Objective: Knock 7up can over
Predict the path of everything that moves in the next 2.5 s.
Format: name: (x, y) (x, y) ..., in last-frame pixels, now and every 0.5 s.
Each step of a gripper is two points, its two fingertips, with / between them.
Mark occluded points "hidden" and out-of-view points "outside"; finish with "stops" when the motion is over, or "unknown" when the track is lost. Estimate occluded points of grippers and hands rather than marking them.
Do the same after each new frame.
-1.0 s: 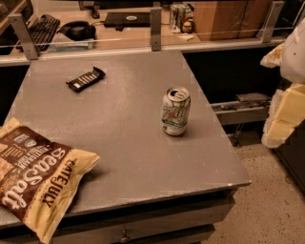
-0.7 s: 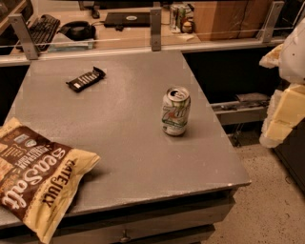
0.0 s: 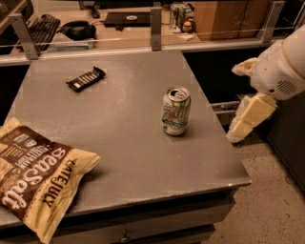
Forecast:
silver and green 7up can: (176, 112) (176, 112) (176, 112) (168, 110) (142, 105) (126, 102)
robot gripper: (233, 70)/(232, 138) (213, 73)/(212, 136) (194, 76)/(192, 135) (171, 75)/(169, 131) (143, 68)/(140, 125) (124, 62)/(122, 120)

